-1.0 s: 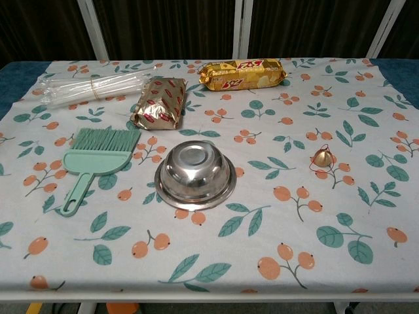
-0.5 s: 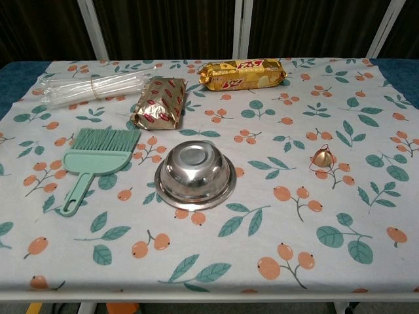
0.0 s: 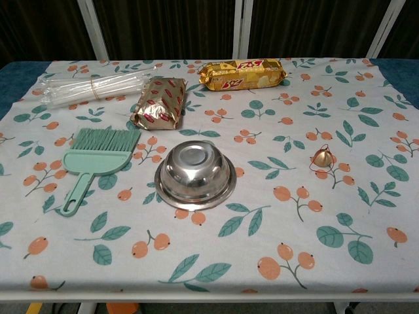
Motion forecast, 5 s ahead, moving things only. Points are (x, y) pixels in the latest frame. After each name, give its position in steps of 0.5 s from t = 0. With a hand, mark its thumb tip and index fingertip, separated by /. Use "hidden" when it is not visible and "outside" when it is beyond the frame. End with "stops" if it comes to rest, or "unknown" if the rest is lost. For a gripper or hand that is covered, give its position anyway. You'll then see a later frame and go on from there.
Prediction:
right robot hand: outside (418, 144)/(390, 80) (361, 158)/(315, 101) (340, 158)/(301, 119) (335, 155)/(306, 131) (333, 153)/(310, 136) (331, 152)/(315, 139) (329, 151)/(318, 144) (327, 151)/(318, 146) (327, 151)/(321, 147) (327, 151)/(323, 148)

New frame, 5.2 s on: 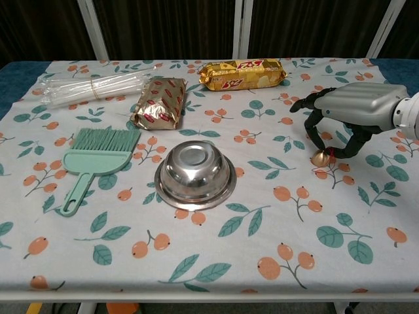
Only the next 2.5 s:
small gold bell with red string: (320, 158) (319, 135) (323, 130) (326, 147) (312, 150) (312, 150)
right robot hand: (327, 151)/(323, 148) (327, 129)/(323, 126) (331, 123)/(327, 120) (333, 140)/(329, 137) (334, 152)/(308, 133) outside

